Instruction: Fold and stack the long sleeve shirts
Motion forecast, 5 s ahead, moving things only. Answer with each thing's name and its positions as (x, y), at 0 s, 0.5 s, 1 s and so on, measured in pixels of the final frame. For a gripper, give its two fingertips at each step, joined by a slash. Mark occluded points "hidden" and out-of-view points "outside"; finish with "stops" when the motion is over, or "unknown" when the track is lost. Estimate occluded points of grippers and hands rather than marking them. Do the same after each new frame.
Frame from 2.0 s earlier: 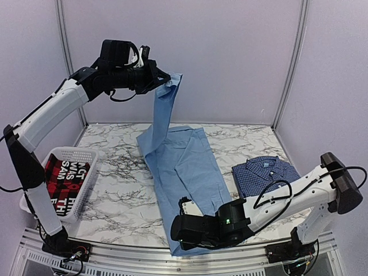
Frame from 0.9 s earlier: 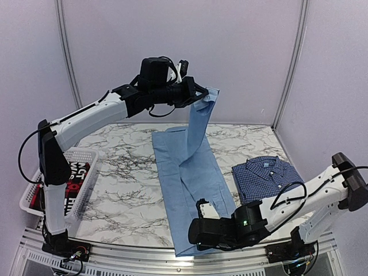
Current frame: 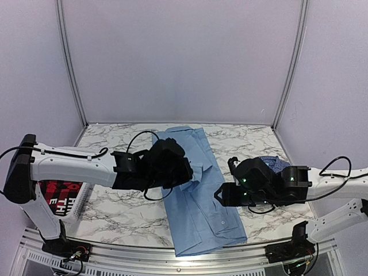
robot's left gripper: (191, 171)/(191, 171) (197, 203)/(198, 203) (180, 209)/(191, 206) (180, 214)/(189, 211) (182, 219)/(190, 216) (185, 219)/(188, 217) (188, 218)/(188, 218) (187, 225)/(187, 225) (181, 234)/(181, 234) (181, 239)/(181, 239) (180, 240)/(180, 240)
robot's right gripper: (215, 195)/(225, 195) (216, 206)/(227, 205) (208, 211)/(218, 210) (207, 216)/(215, 215) (209, 218)/(215, 217) (207, 214)/(210, 214) (208, 214)/(208, 214) (206, 221)/(206, 221) (203, 230)/(203, 230) (202, 236)/(202, 236) (202, 237)/(202, 237)

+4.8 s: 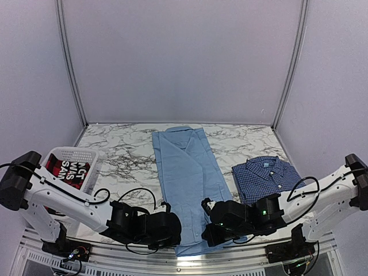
light blue long sleeve shirt: (193, 191) (193, 191) (193, 191) (193, 191) (194, 191) (189, 183) (186, 181) stops
robot's left gripper: (180, 240)/(180, 240) (166, 235)/(183, 231) (148, 185)/(163, 178) (150, 166)/(161, 161) (158, 159)/(160, 158) (157, 147)/(157, 146) (146, 151)/(152, 148) (144, 190)/(151, 187) (150, 215)/(157, 211) (151, 221)/(157, 218) (155, 223)/(161, 220)
robot's right gripper: (202, 237)/(202, 237) (202, 233)/(214, 230) (221, 188)/(235, 189) (217, 186)/(230, 186) (216, 188)/(228, 187) (214, 191)/(226, 190) (213, 192)/(225, 192) (220, 212)/(227, 212) (217, 214)/(224, 215) (214, 215)/(221, 217) (213, 215)/(219, 217)

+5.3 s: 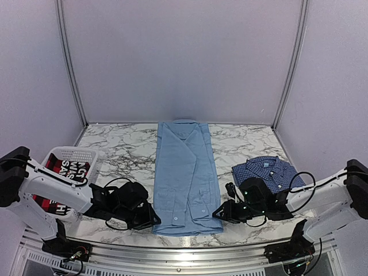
light blue long sleeve shirt: (186, 181) (185, 172) (185, 164) (184, 157) (184, 155) (185, 156) (185, 168) (185, 177) (185, 167) (184, 156) (184, 153)
robot's left gripper: (155, 224)/(160, 223) (159, 225)/(159, 225) (167, 199)/(167, 199) (163, 159)/(163, 159) (164, 154)/(164, 154) (163, 155)/(163, 155) (159, 201)/(159, 201) (158, 211)/(158, 211) (167, 176)/(167, 176) (167, 155)/(167, 155) (166, 151)/(166, 151)
robot's right gripper: (213, 215)/(217, 217) (214, 215)/(214, 215) (209, 195)/(209, 195) (206, 167)/(206, 167) (206, 161)/(206, 161) (208, 158)/(208, 158) (210, 199)/(210, 199) (213, 197)/(213, 197) (212, 177)/(212, 177) (207, 158)/(207, 158) (205, 151)/(205, 151)

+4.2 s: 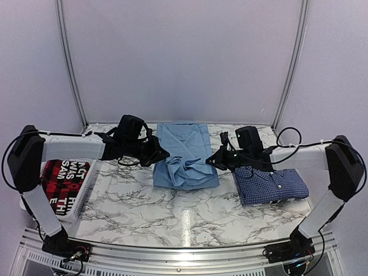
light blue long sleeve shirt: (185, 158) (184, 155) stops
robot's left gripper: (169, 156)/(169, 156) (168, 155)/(168, 155) (167, 145)/(167, 145) (167, 143)/(167, 143) (163, 155)/(163, 155) (162, 151)/(166, 147) (153, 147)/(166, 136) (159, 156)/(162, 154) (161, 179)/(161, 179) (165, 161)/(165, 161) (163, 151)/(163, 151)
robot's right gripper: (207, 161)/(207, 161) (207, 157)/(207, 157) (204, 150)/(204, 150) (203, 148)/(203, 148) (206, 155)/(206, 155) (204, 147)/(207, 151) (203, 143)/(212, 148) (196, 150)/(205, 152) (197, 173)/(203, 173) (197, 159)/(203, 160) (200, 156)/(203, 157)

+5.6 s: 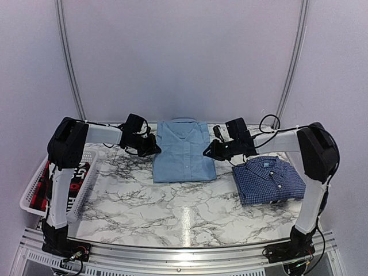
light blue long sleeve shirt: (184, 152) (184, 152) (184, 152) (184, 152) (184, 152) (184, 152) (184, 152) (184, 153) (183, 160) (183, 171) (183, 168)
robot's left gripper: (160, 151)/(160, 151) (160, 150)/(160, 150) (155, 145)/(156, 145) (157, 169)/(157, 169) (149, 177)/(152, 174) (152, 185)/(156, 183) (155, 182)/(159, 179) (156, 182)/(157, 181) (156, 188)/(156, 188) (152, 198)/(152, 198) (152, 161)/(152, 161)
robot's right gripper: (204, 154)/(207, 155) (211, 176)/(214, 177) (211, 170)/(214, 171) (211, 172)/(216, 174) (213, 177)/(218, 179) (214, 179)/(219, 181) (214, 178)/(218, 180) (214, 179)/(216, 179) (216, 186)/(216, 186) (221, 194)/(221, 194) (221, 163)/(221, 163)

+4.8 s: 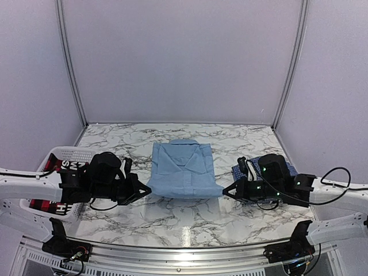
light blue long sleeve shirt: (183, 171) (182, 166) (181, 162) (181, 162) (180, 162) (179, 161) stops
robot's left gripper: (150, 191)/(150, 191) (157, 135)/(157, 135) (152, 146)/(157, 141) (154, 141)/(157, 139) (155, 161)/(155, 161) (148, 162)/(148, 162) (141, 166)/(148, 161) (141, 169)/(151, 162) (145, 170)/(151, 166) (146, 171)/(148, 170) (141, 168)/(147, 165)
robot's right gripper: (223, 191)/(223, 191) (211, 134)/(211, 134) (209, 137)/(214, 139) (203, 132)/(206, 133) (183, 145)/(185, 146) (192, 133)/(196, 135) (196, 142)/(201, 143) (203, 162)/(210, 162) (204, 173)/(211, 172) (171, 161)/(179, 158) (158, 179)/(165, 176)

